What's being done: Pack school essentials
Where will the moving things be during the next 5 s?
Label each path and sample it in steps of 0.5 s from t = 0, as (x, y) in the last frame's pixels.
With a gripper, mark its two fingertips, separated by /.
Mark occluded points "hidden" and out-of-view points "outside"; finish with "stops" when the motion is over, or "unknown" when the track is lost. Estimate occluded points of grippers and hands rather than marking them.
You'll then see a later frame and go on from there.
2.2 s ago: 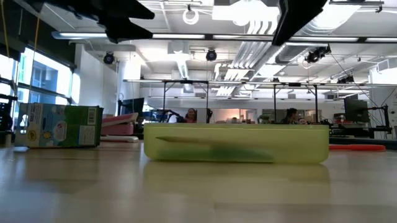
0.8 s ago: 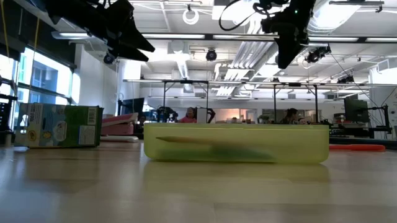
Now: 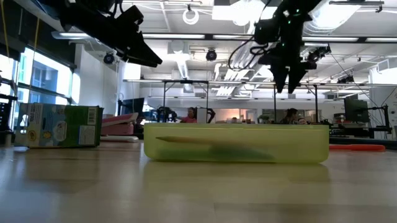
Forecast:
red eraser: hidden hidden hidden hidden hidden hidden hidden hidden hidden (266, 115) (274, 125)
robot's right gripper: (280, 93)/(289, 94) (288, 111)/(297, 111) (291, 127)/(302, 126) (293, 137)/(305, 137) (294, 145)/(306, 143) (297, 147)/(304, 147) (296, 145)/(300, 144) (282, 135)/(285, 134) (264, 122)/(265, 122) (271, 115)/(271, 117) (277, 109)/(273, 112)

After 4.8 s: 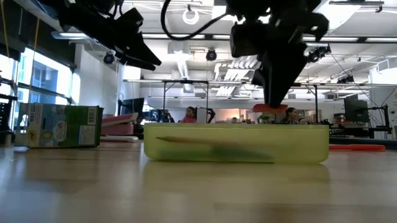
red eraser: (270, 108) (280, 149) stops
robot's left gripper: (154, 63)/(160, 57) (154, 63)/(160, 57) (161, 51)/(166, 51) (179, 59)/(181, 61) (189, 80)/(189, 79) (201, 105)/(199, 107) (204, 119)/(200, 123) (204, 127)/(198, 133) (200, 131)/(195, 135) (203, 131)/(200, 134) (202, 132)/(201, 133)
robot's right gripper: (274, 108)/(271, 111) (276, 110)/(270, 113) (262, 93)/(261, 93) (256, 75)/(260, 76) (254, 79)/(261, 80) (254, 79)/(260, 80) (253, 78)/(260, 80) stops

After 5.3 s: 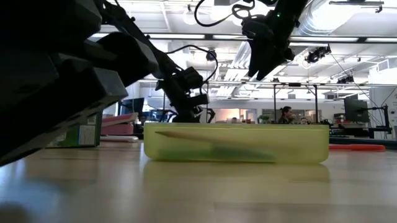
robot's left gripper: (202, 133)/(201, 133) (197, 129)/(197, 129) (193, 104)/(193, 104) (182, 83)/(182, 83) (175, 77)/(175, 77) (174, 86)/(174, 86) stops
robot's right gripper: (250, 77)/(258, 80) (243, 74)/(250, 77) (237, 73)/(244, 76) (226, 66)/(234, 70) (219, 72)/(227, 76) (214, 100)/(223, 102) (217, 134)/(226, 134) (222, 145)/(229, 145) (230, 146)/(231, 146) (245, 128)/(245, 127) (254, 95)/(254, 95)

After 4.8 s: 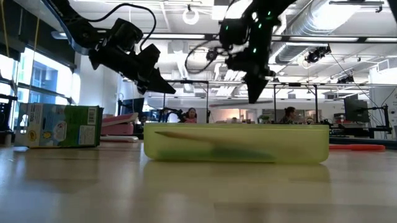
gray pen with orange tip: (243, 105) (243, 99) (237, 87) (240, 102) (244, 121) (247, 131) stops
robot's right gripper: (252, 103)/(252, 103) (265, 99)/(265, 99) (257, 87)/(257, 87) (261, 121)/(261, 121) (258, 124)/(261, 128) (263, 95)/(267, 100) (307, 77)/(309, 76) (337, 99)/(338, 99) (336, 122)/(333, 120) (337, 145)/(332, 141) (339, 155)/(336, 152)

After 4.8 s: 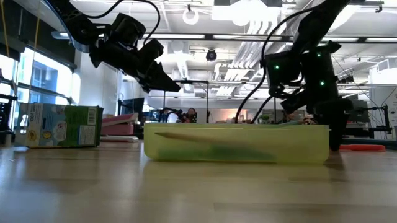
red pen: (351, 147) (360, 148) (335, 127) (293, 100) (239, 80) (245, 116) (250, 132) (253, 141) stops
robot's left gripper: (178, 84)/(179, 83) (178, 84)/(179, 83) (178, 84)/(179, 83) (178, 85)/(178, 83) (173, 92)/(174, 90) (173, 92)/(174, 90) (172, 93)/(174, 91) (169, 89)/(172, 86) (149, 77)/(151, 72) (117, 80)/(118, 73) (96, 84)/(98, 78)
robot's right gripper: (337, 153)/(333, 149) (338, 154)/(337, 153) (330, 142)/(330, 142) (261, 77)/(261, 77) (223, 68)/(223, 68) (231, 107)/(231, 107) (233, 105)/(233, 107) (241, 94)/(241, 98) (251, 67)/(252, 68) (253, 71)/(254, 71) (253, 71)/(254, 71)

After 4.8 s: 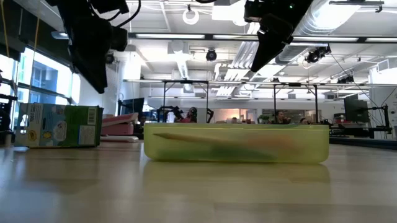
green and blue crayon box: (60, 126) (60, 126) (60, 126) (60, 126) (59, 126) (60, 125) (77, 120) (118, 95) (165, 50) (177, 24) (179, 21)
robot's left gripper: (100, 84)/(103, 78) (87, 87)/(88, 82) (80, 98)/(81, 95) (70, 111)/(68, 110) (67, 112)/(65, 112) (65, 111)/(64, 112) (78, 107)/(76, 108) (128, 82)/(126, 84) (166, 33)/(167, 37) (177, 8)/(178, 12) (178, 4)/(179, 8)
robot's right gripper: (253, 71)/(254, 71) (253, 71)/(254, 71) (254, 72)/(255, 72) (254, 72)/(255, 72) (254, 72)/(255, 72) (254, 72)/(257, 73) (254, 66)/(260, 72) (240, 37)/(250, 51) (216, 5)/(229, 28) outside/(210, 7) outside

